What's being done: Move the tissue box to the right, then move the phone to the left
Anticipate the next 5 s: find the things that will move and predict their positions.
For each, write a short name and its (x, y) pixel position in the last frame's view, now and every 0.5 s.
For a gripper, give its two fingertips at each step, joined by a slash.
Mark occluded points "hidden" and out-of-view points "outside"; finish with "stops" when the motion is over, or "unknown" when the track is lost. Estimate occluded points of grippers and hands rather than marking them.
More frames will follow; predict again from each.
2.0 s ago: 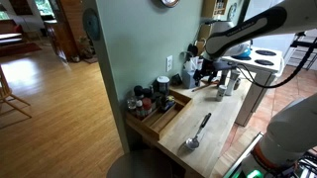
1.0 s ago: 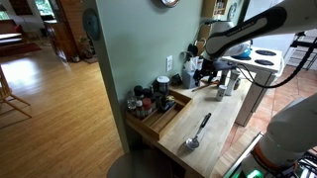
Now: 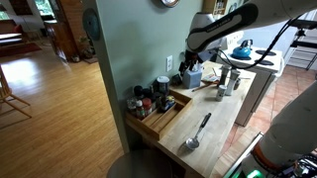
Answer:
gripper: (190, 70)/(182, 76) (186, 76)/(179, 81) (185, 76)/(177, 81) (185, 78)/(178, 82) (189, 77)/(182, 81) (185, 73)/(177, 77) (183, 74)/(176, 78) (181, 74)/(174, 78) (181, 74)/(174, 79) stops

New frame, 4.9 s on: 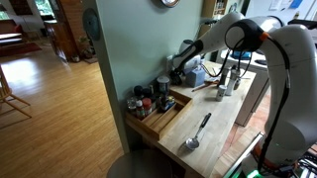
black phone: (177, 80) (177, 80) (178, 80) (176, 81) (175, 82) (173, 83) (172, 83) stops
gripper: (179, 74)/(172, 79) (179, 75)/(174, 78) (179, 75)/(175, 78) (179, 77)/(174, 80) (176, 79)/(171, 81) (174, 79)/(169, 82) (173, 79)/(168, 82) (173, 80)/(168, 83) (173, 80)/(167, 84) (175, 79)/(168, 84) (179, 80)/(172, 85)

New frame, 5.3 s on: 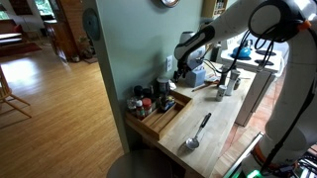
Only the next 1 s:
gripper: (184, 78)/(177, 83) (193, 71)/(185, 75) (202, 62)/(194, 66)

